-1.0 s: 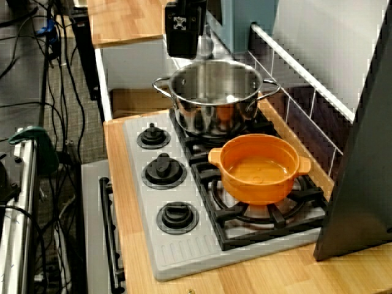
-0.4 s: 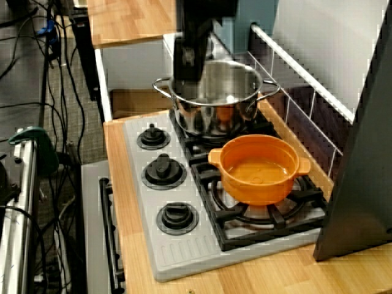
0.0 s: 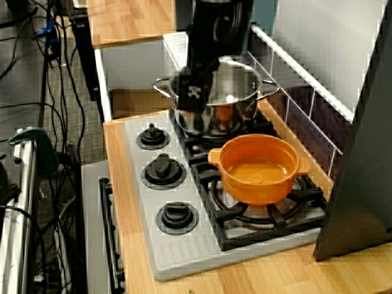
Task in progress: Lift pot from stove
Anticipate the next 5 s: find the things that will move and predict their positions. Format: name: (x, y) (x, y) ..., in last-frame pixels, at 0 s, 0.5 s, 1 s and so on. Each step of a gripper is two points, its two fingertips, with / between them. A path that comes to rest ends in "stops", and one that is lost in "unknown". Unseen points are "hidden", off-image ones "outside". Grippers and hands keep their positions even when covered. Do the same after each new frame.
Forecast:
orange pot: (259, 169) (259, 169) (259, 169) (259, 169) (259, 169) (256, 174) (251, 183) (245, 178) (237, 148) (233, 117) (231, 84)
black robot gripper: (192, 110)/(192, 88) (220, 128)/(218, 103) (241, 137)/(238, 112) (254, 151)/(249, 124) (260, 159)/(254, 131) (256, 167)/(252, 147) (249, 176)/(248, 170) (243, 168)/(243, 162) (235, 141)/(235, 135) (232, 111)/(232, 106) (231, 81)/(231, 76)

